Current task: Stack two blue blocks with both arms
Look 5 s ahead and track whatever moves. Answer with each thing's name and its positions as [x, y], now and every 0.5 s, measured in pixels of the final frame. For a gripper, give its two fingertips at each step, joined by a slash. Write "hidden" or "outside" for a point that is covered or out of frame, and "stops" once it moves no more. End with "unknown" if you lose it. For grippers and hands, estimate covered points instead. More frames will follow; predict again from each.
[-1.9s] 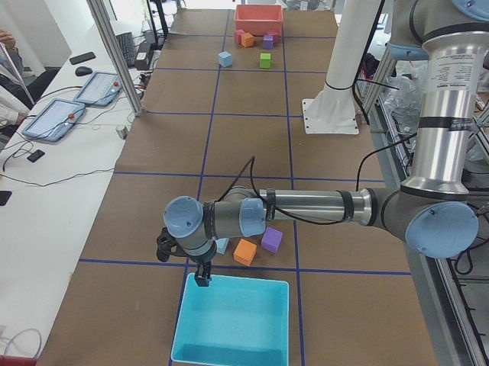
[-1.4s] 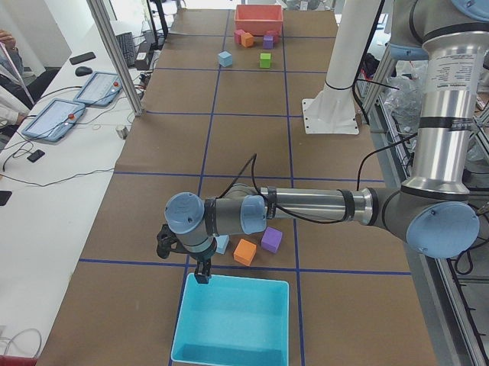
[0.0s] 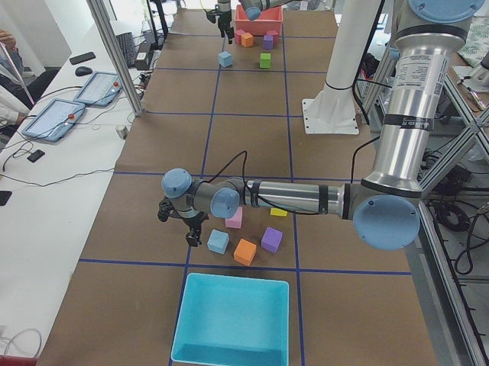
light blue block: [219, 242] [219, 242] [219, 242] [219, 242] [219, 242] [219, 242] [219, 242] [219, 242] [219, 242] [219, 242] [206, 215]
light blue block: [225, 59] [225, 59] [225, 59] [225, 59] [224, 58] [220, 57] [216, 56] [213, 56] [211, 57] [214, 69] [218, 84]
left gripper: [193, 246]/[197, 239] [193, 245]/[198, 238] [194, 245]/[199, 237] [194, 244]/[199, 236] [194, 244]/[200, 237] [196, 247]/[202, 238] [198, 249]/[204, 239] [202, 250]/[208, 239] [207, 250]/[213, 239] [209, 249]/[215, 239] [197, 222]/[203, 212]
right gripper: [231, 43]/[223, 38] [230, 48]/[223, 43] [230, 54]/[223, 49] [230, 58]/[223, 53] [231, 60]/[224, 55] [226, 59]/[220, 54] [222, 58]/[216, 53] [218, 59]/[214, 53] [216, 61]/[213, 54] [218, 72]/[217, 65] [221, 88]/[221, 81]

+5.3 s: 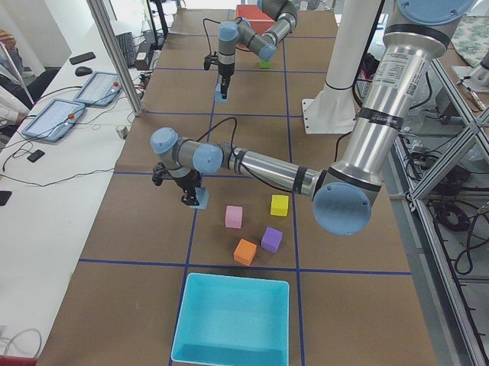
light blue block: [199, 197] [198, 167] [197, 136] [205, 120] [212, 111] [218, 105] [225, 98] stops
light blue block: [221, 94] [225, 101] [229, 109] stops
left gripper: [189, 205]/[195, 194] [193, 174]/[196, 163] [197, 142]/[196, 132] [206, 126]/[204, 116] [212, 118]/[211, 109] [218, 111]/[217, 103] [223, 104]/[223, 97] [225, 104]/[225, 97] [224, 103]/[224, 96] [217, 101]/[217, 94] [203, 127]/[205, 121]
right gripper: [224, 98]/[224, 91] [227, 105]/[227, 98] [230, 112]/[231, 105] [226, 107]/[226, 100] [218, 94]/[219, 87] [210, 79]/[211, 73] [202, 65]/[203, 59] [202, 66]/[204, 60] [202, 59]/[204, 54] [201, 39]/[203, 34] [207, 23]/[209, 19]

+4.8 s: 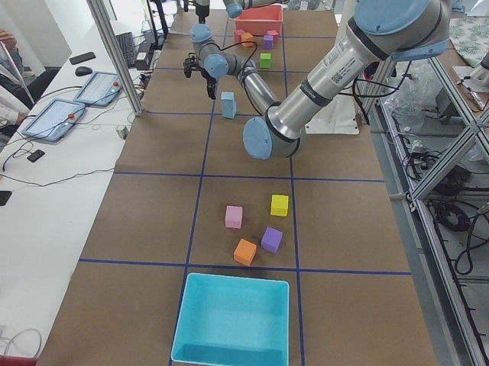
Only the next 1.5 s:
left gripper: [212, 99]/[213, 93] [192, 161]/[195, 155] [176, 221]/[181, 214] [199, 256]/[203, 249]
right gripper: [201, 27]/[202, 23] [215, 18]/[217, 15] [228, 10]/[230, 8] outside

